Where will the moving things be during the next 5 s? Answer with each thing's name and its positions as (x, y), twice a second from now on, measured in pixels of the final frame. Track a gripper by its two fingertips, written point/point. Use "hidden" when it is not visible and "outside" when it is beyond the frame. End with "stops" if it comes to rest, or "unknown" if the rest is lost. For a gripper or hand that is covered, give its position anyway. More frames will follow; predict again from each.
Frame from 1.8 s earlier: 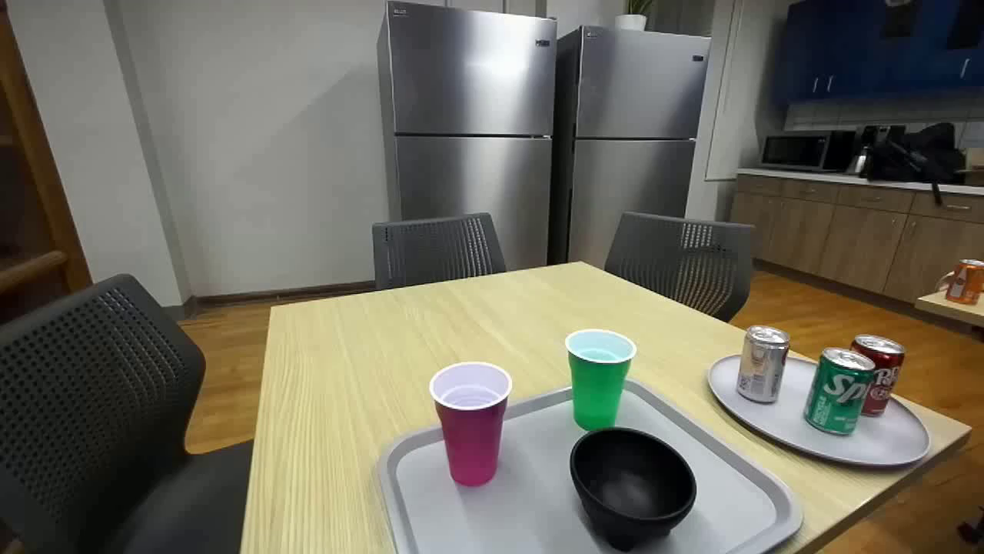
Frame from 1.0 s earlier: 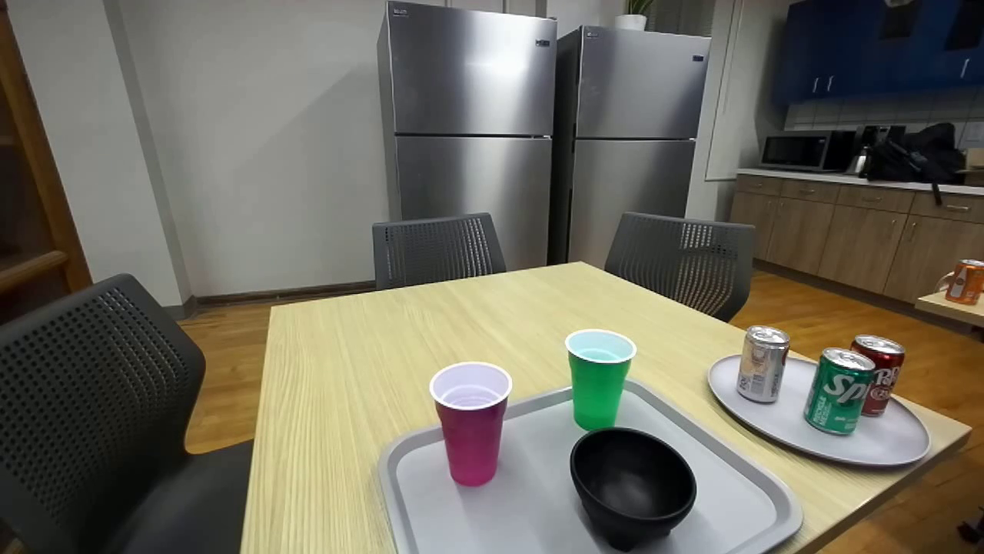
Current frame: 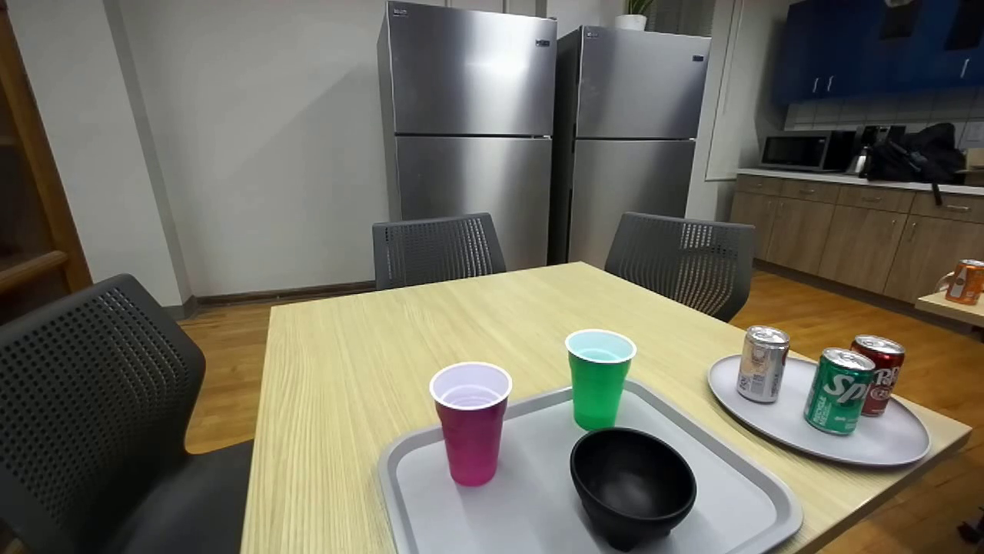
gripper: (955, 48)/(899, 39) (939, 62)/(885, 54) (855, 129)/(807, 130) (780, 189)/(737, 196) (730, 236)/(688, 248) (714, 279)/(671, 296) (713, 284)/(670, 301) (711, 293)/(667, 310) (686, 322)/(641, 339) (660, 328)/(617, 345) (645, 334)/(602, 350)

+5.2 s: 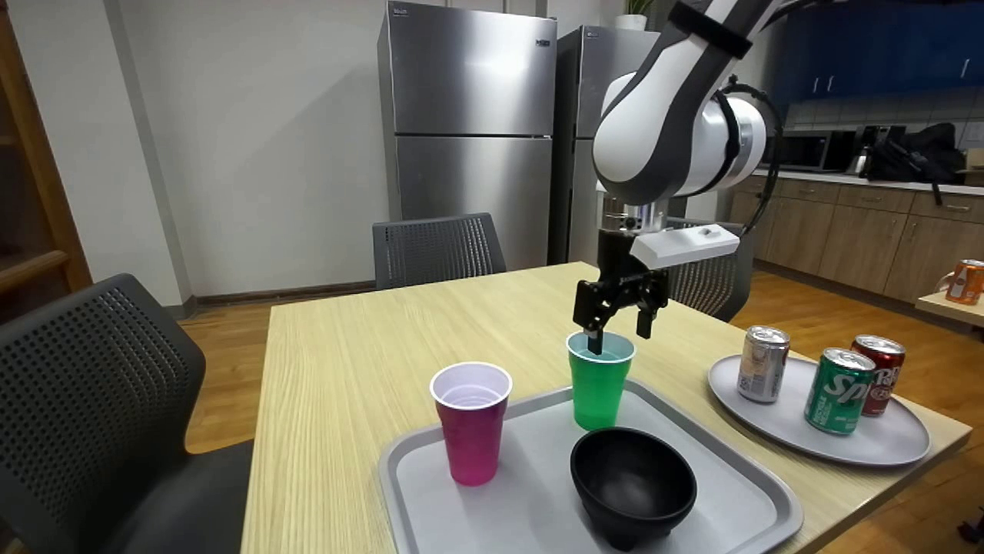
green plastic cup: (600, 379) (600, 379) (595, 378) (584, 376) (584, 352) (589, 327) (584, 315) (572, 325) (567, 336) stops
gripper: (640, 336)/(598, 353) (628, 346)/(600, 357) (615, 353)/(612, 354) (607, 352)/(605, 353) (607, 330)/(605, 331) (614, 308)/(611, 308) (609, 300)/(606, 300) (596, 310)/(594, 310) (592, 319)/(589, 319) (596, 313)/(570, 316) (615, 290)/(575, 296)

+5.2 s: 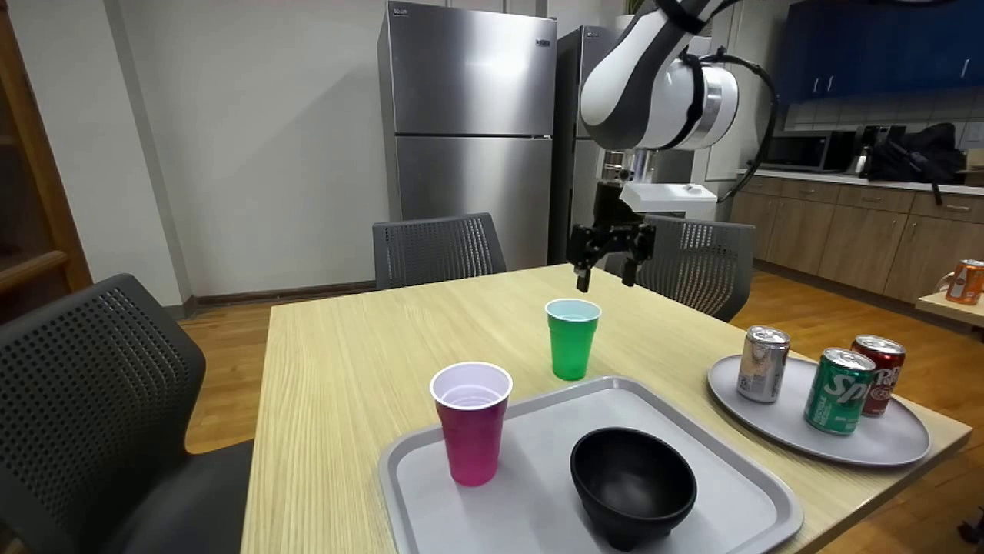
gripper: (625, 285)/(585, 292) (637, 283)/(596, 291) (628, 289)/(586, 299) (609, 300)/(559, 310) (605, 302)/(555, 314) (605, 302)/(555, 314) (604, 302)/(553, 314) (578, 306)/(523, 318) (547, 319)/(490, 332) (532, 347)/(474, 363) (529, 366)/(472, 385)

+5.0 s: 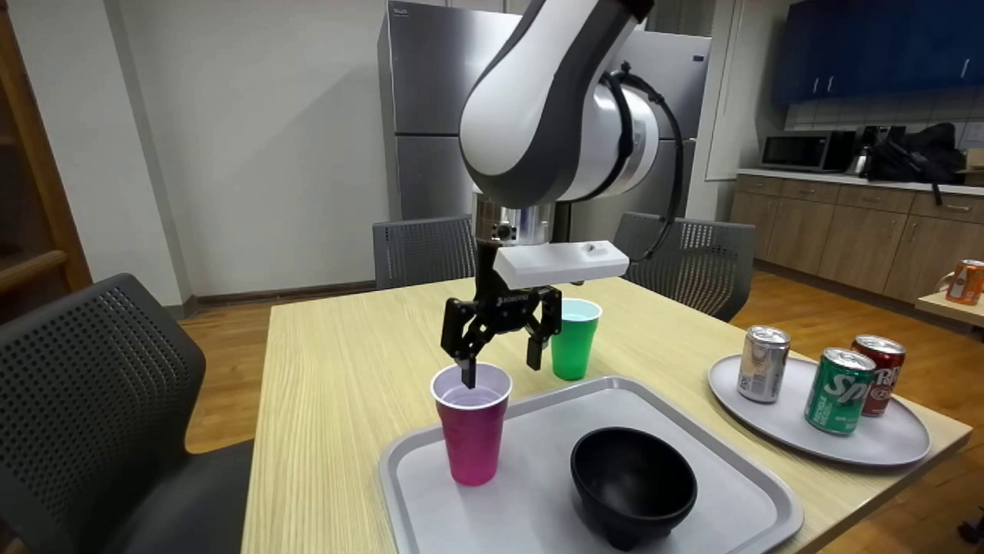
magenta plastic cup: (470, 422) (469, 422) (459, 419) (445, 399) (450, 361) (445, 351) (439, 357) (439, 363) (441, 367) stops
gripper: (529, 366)/(472, 385) (511, 381)/(481, 392) (490, 388)/(487, 389) (467, 370)/(464, 371) (480, 335)/(478, 336) (474, 326)/(471, 327) (465, 338)/(462, 338) (467, 343)/(464, 343) (466, 348)/(463, 348) (475, 349)/(454, 351) (490, 328)/(438, 331)

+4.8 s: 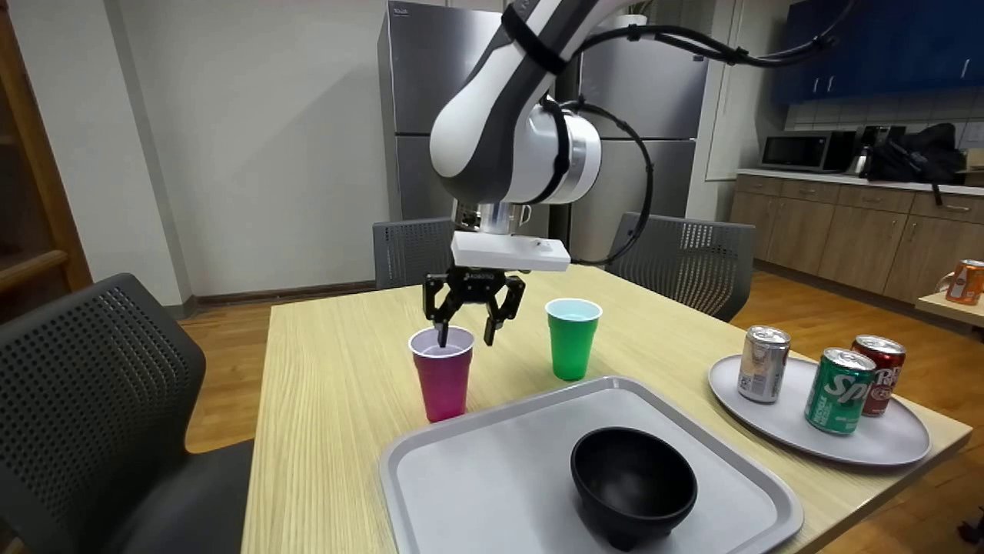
gripper: (485, 342)/(444, 345) (497, 308)/(442, 314) (517, 299)/(461, 307) (557, 321)/(498, 337) (593, 350)/(531, 370) (619, 390)/(547, 413) (630, 432)/(550, 451) (613, 449)/(537, 473) (604, 458)/(534, 488) (601, 458)/(532, 487) (606, 467)/(537, 498)

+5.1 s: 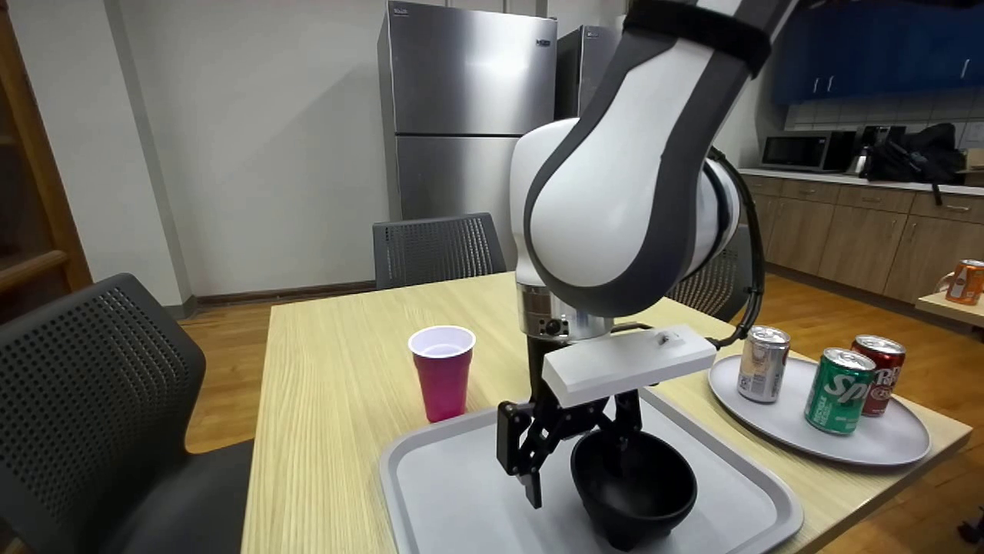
black bowl: (632, 486) (631, 486) (624, 475) (584, 461) (544, 447) (502, 435) (450, 451) (393, 462) (350, 482) (330, 490) (322, 495)
gripper: (607, 470)/(538, 501) (598, 490)/(557, 509) (583, 490)/(573, 494) (565, 463)/(559, 466) (515, 442)/(508, 445) (458, 447)/(450, 451) (406, 463)/(399, 468) (345, 477)/(337, 482) (304, 508)/(295, 515) (279, 518)/(270, 525) (280, 521)/(271, 528)

